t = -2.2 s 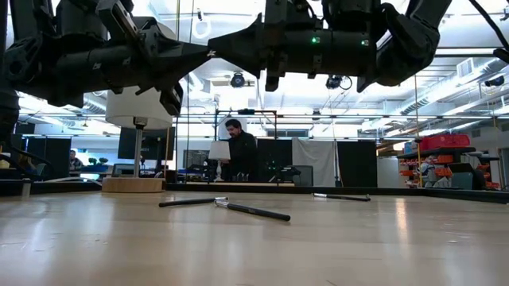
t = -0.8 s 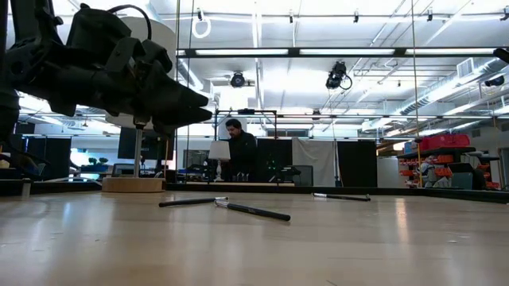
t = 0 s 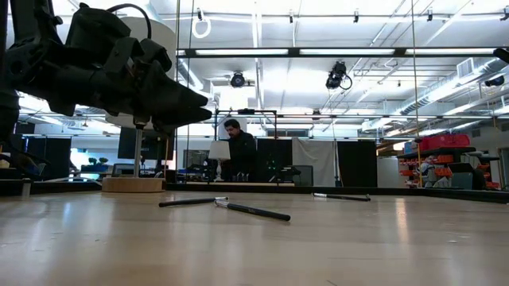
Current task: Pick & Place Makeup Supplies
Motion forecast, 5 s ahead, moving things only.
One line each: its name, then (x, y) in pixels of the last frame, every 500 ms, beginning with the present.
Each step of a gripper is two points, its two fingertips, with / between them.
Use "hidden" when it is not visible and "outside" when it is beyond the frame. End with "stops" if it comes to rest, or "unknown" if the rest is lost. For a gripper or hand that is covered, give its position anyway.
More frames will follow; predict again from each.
robot's left gripper: (212, 116)/(207, 103) (212, 116)/(208, 104) (212, 116)/(208, 104) (212, 116)/(208, 104) (212, 116)/(208, 104) (212, 117)/(208, 105) (193, 164)/(196, 154) (183, 176)/(190, 172) (171, 155)/(179, 153) (186, 183)/(195, 182) (206, 203)/(219, 204)
robot's right gripper: outside outside outside outside outside (327, 18)/(332, 32) (249, 126)/(262, 130) (248, 148)/(262, 145) (270, 160)/(283, 164) (248, 89)/(260, 107) (249, 91)/(261, 109)

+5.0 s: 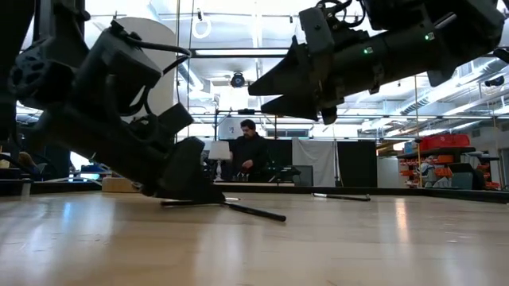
black makeup brush: (252, 211) (243, 212) (239, 212) stops
robot's left gripper: (206, 203)/(219, 204) (210, 211)/(220, 214) (207, 218)/(213, 219) (199, 222)/(207, 224) (198, 223)/(205, 224) (187, 220)/(192, 221) (184, 214)/(188, 217) (192, 208)/(197, 211) (199, 204)/(208, 206) (202, 214)/(204, 215) (205, 216)/(206, 216)

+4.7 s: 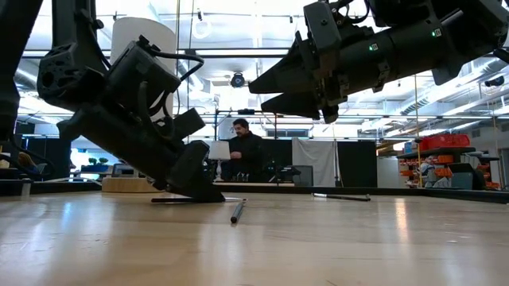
black makeup brush: (199, 200) (197, 191) (213, 143) (233, 95) (238, 84) (240, 101) (339, 49) hidden hidden hidden hidden
robot's left gripper: (204, 218)/(205, 218) (208, 203)/(208, 204) (234, 146)/(235, 146) (252, 84)/(252, 83) (251, 81)/(251, 80) (251, 86)/(252, 79) (242, 121)/(246, 109) (241, 125)/(244, 113) stops
robot's right gripper: (250, 89)/(262, 107) (263, 86)/(273, 104) (270, 133)/(279, 146) (251, 78)/(260, 97) (255, 68)/(259, 79) (259, 81)/(259, 82) (343, 30)/(343, 31) outside outside outside outside

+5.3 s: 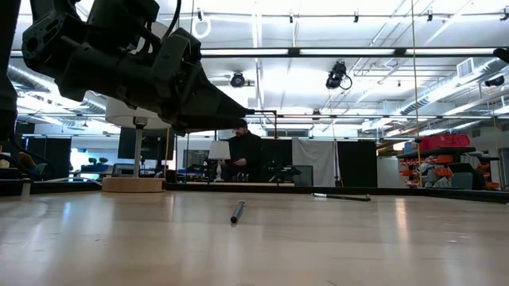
robot's right gripper: outside (493, 80)/(495, 94) (480, 169)/(496, 168) outside outside outside outside outside outside outside outside

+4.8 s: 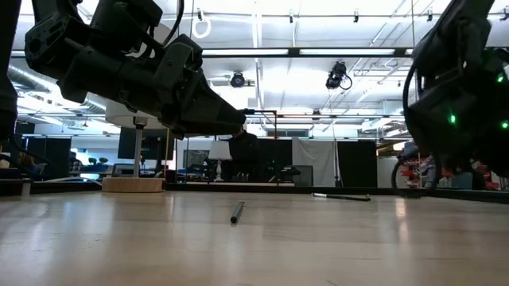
black makeup brush: hidden hidden hidden hidden hidden hidden hidden hidden hidden (438, 204) (390, 201)
robot's right gripper: outside outside outside outside outside outside outside outside outside (477, 178)/(477, 176) (385, 178)/(407, 183)

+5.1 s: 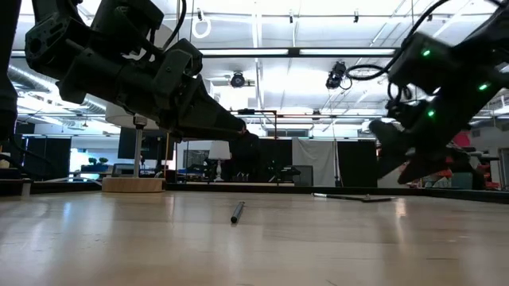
black makeup brush: (342, 197) (342, 197) (340, 197) (340, 197) (340, 197) (340, 197) (334, 197) stops
black makeup brush: (380, 200) (373, 199) (372, 199) (378, 200) (385, 201) (392, 201) (402, 202) (394, 203) stops
thin black makeup brush: (367, 196) (367, 196) (360, 196) stops
robot's right gripper: (375, 178)/(399, 183) (362, 196)/(383, 198) (360, 202)/(374, 201) (373, 203)/(382, 203) (398, 210)/(403, 208) (423, 216)/(426, 214) (433, 208)/(435, 208) (392, 205)/(399, 204) (380, 204)/(385, 201) (376, 216)/(378, 214) (384, 217)/(384, 217)

